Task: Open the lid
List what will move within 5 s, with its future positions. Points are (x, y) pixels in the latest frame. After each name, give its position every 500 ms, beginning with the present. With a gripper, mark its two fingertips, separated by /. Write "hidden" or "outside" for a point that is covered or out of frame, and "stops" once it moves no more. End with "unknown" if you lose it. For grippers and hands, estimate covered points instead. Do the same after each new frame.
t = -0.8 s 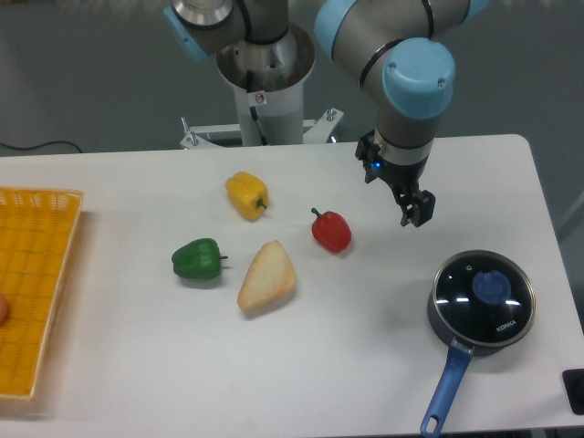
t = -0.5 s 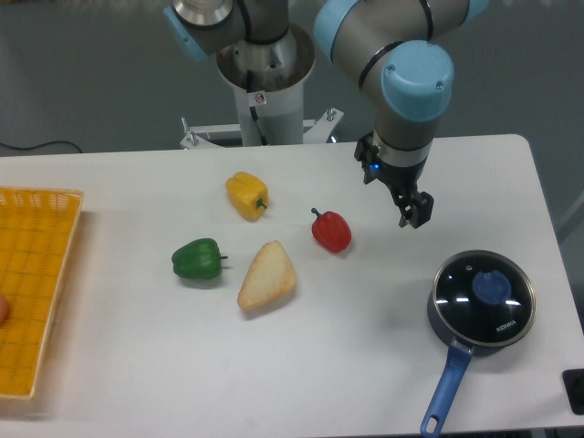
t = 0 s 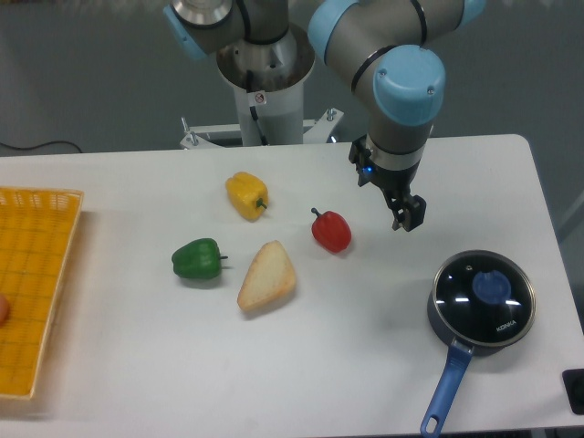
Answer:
gripper: (396, 215)/(363, 176) (396, 220)/(363, 181) (403, 221)/(369, 183) (417, 221)/(380, 184) (433, 232)/(395, 194) (470, 242)/(428, 205) (490, 252)/(440, 221) (504, 266)/(453, 235) (513, 274)/(461, 244) (525, 279)/(472, 254) (525, 283)/(471, 260)

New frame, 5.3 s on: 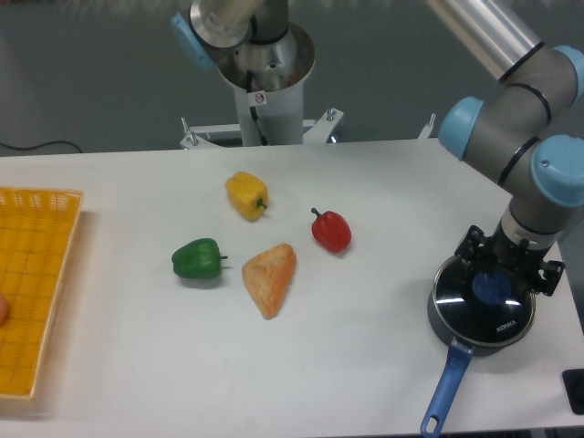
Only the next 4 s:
glass lid with blue knob: (484, 297) (484, 297) (484, 297) (484, 297) (483, 297) (482, 296) (480, 295) (478, 293) (473, 286)
gripper: (524, 284)/(470, 261) (522, 289)/(468, 267) (515, 289)/(462, 267) (509, 288)/(460, 269) (512, 284)/(464, 266) (508, 284)/(466, 269) (504, 284)/(468, 271) (501, 283)/(468, 270) (494, 274)/(461, 262)

